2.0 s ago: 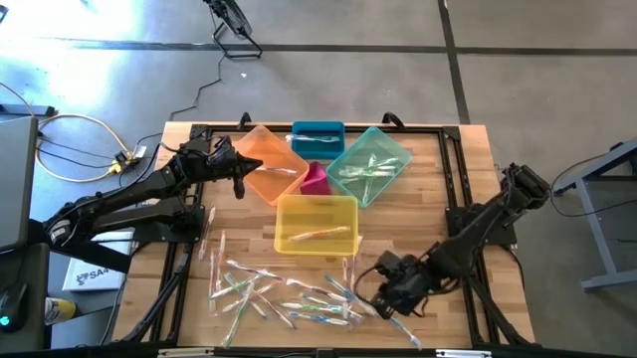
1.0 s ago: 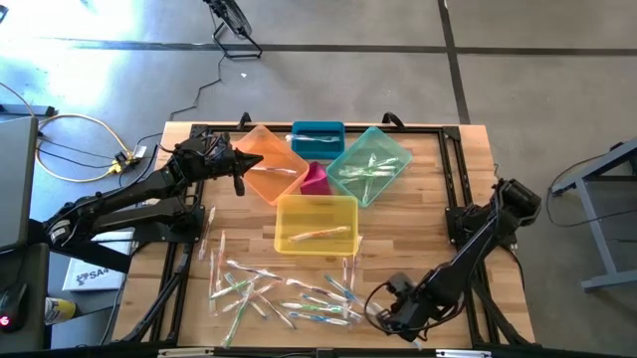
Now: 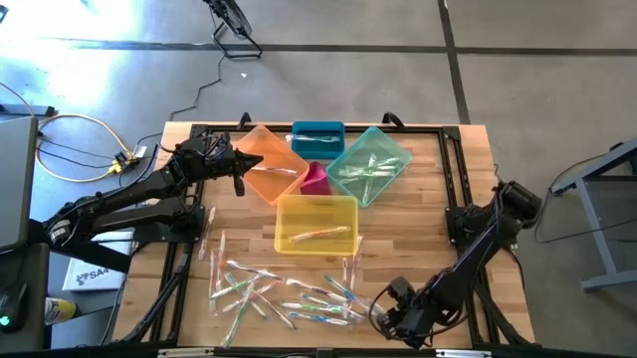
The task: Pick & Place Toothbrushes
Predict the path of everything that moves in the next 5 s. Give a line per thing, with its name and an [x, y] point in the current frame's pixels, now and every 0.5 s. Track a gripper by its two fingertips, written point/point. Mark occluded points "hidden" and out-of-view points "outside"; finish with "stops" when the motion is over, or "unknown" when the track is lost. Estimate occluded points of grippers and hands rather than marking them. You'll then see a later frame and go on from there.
wrapped blue toothbrush: [397, 324] [397, 324] [400, 323] [403, 321] [400, 299] [394, 271] [381, 236] [363, 206] [341, 180] [330, 170] [325, 172]
robot's left gripper: [263, 158]/[263, 158] [263, 158]/[263, 158] [263, 158]/[263, 158] [263, 158]/[263, 158] [263, 158]/[263, 158] [263, 155]/[263, 155] [265, 160]/[265, 160] [267, 162]/[267, 162] [282, 165]/[282, 165] [293, 157]/[292, 163] [309, 166]/[307, 176]
robot's right gripper: [392, 323]/[399, 319] [403, 337]/[409, 333] [406, 333]/[408, 332] [406, 335]/[407, 334] [407, 309]/[407, 309] [402, 285]/[402, 285] [382, 238]/[382, 238] [364, 203]/[364, 203] [342, 179]/[342, 179] [337, 173]/[338, 173] [334, 173]/[334, 172]

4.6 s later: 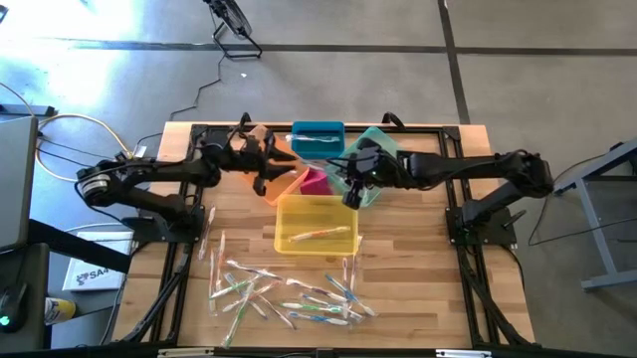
wrapped blue toothbrush: [329, 170] [324, 172] [324, 172] [324, 172] [324, 173] [323, 174] [323, 174] [322, 176] [322, 172] [307, 136] [306, 121]
robot's left gripper: [298, 160]/[297, 168] [309, 166]/[307, 176] [312, 169]/[311, 179] [312, 167]/[311, 177] [322, 170]/[321, 181] [324, 172]/[323, 182] [323, 175]/[323, 177] [323, 176]/[323, 177] [323, 175]/[323, 176] [309, 132]/[310, 133] [307, 118]/[307, 119]
robot's right gripper: [337, 173]/[337, 173] [333, 172]/[333, 172] [333, 172]/[333, 172] [333, 173]/[333, 173] [333, 172]/[333, 172] [334, 171]/[334, 171] [334, 172]/[334, 171] [333, 175]/[333, 173] [347, 176]/[353, 163] [366, 183]/[372, 174] [355, 189]/[360, 181]

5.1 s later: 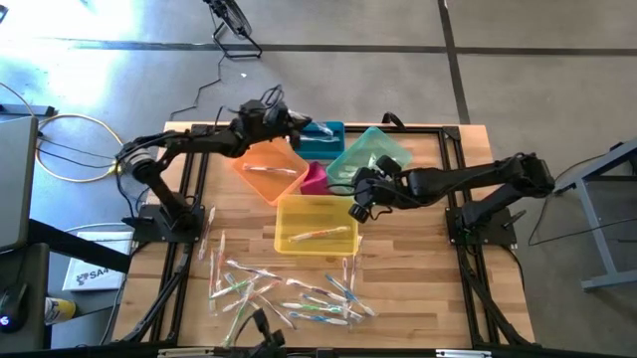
wrapped blue toothbrush: [307, 120] [310, 127] [313, 140] [315, 145] stops
robot's left gripper: [310, 117]/[310, 118] [313, 125]/[313, 125] [311, 126]/[317, 131] [312, 124]/[318, 130] [313, 128]/[317, 132] [316, 132]/[317, 133] [317, 131]/[317, 132] [295, 140]/[295, 140] [267, 161]/[267, 161] [257, 180]/[257, 180] [262, 204]/[262, 204]
robot's right gripper: [354, 189]/[359, 182] [354, 189]/[358, 182] [354, 189]/[358, 182] [352, 189]/[357, 182] [352, 189]/[357, 181] [350, 182]/[355, 175] [355, 175]/[355, 175] [359, 171]/[359, 170] [370, 178]/[371, 178] [377, 187]/[377, 186] [377, 193]/[377, 193]

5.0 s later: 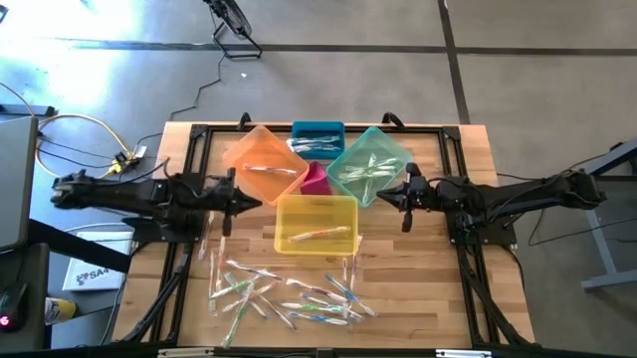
robot's left gripper: [262, 204]/[262, 204] [265, 220]/[265, 220] [256, 231]/[256, 231] [254, 243]/[254, 244] [254, 255]/[252, 264] [255, 256]/[253, 265] [248, 258]/[246, 267] [252, 259]/[250, 268] [254, 261]/[252, 270] [254, 262]/[252, 270] [255, 270]/[253, 279]

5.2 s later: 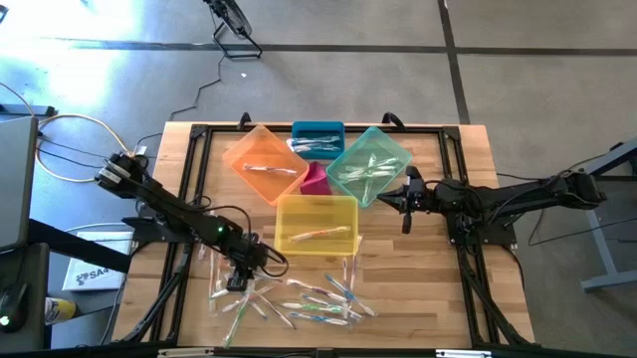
wrapped purple toothbrush: [255, 271] [255, 271] [254, 270] [251, 260] [255, 233] [259, 201] [259, 187] [260, 173] [259, 164] [257, 160] [259, 168]
robot's left gripper: [255, 271]/[253, 279] [254, 274]/[253, 276] [253, 275]/[253, 276] [251, 270]/[250, 271] [253, 235]/[253, 237] [260, 198]/[260, 199] [257, 171]/[257, 172] [258, 163]/[258, 165] [262, 161]/[262, 162] [260, 161]/[260, 162] [261, 167]/[262, 170]

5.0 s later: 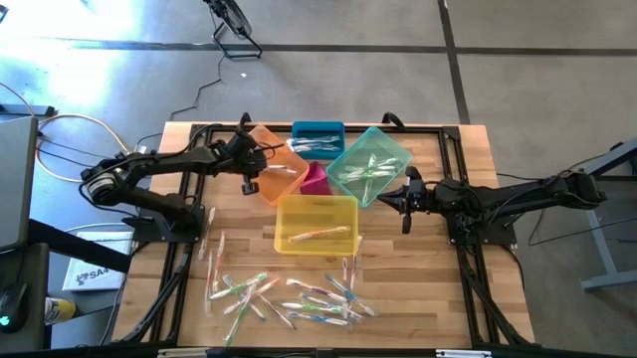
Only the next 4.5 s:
robot's left gripper: [261, 167]/[262, 170] [262, 166]/[263, 170] [261, 165]/[263, 170] [263, 162]/[263, 163] [269, 174]/[270, 175] [269, 189]/[269, 189] [268, 201]/[268, 201] [268, 201]/[268, 201] [268, 205]/[268, 205] [267, 222]/[267, 223]

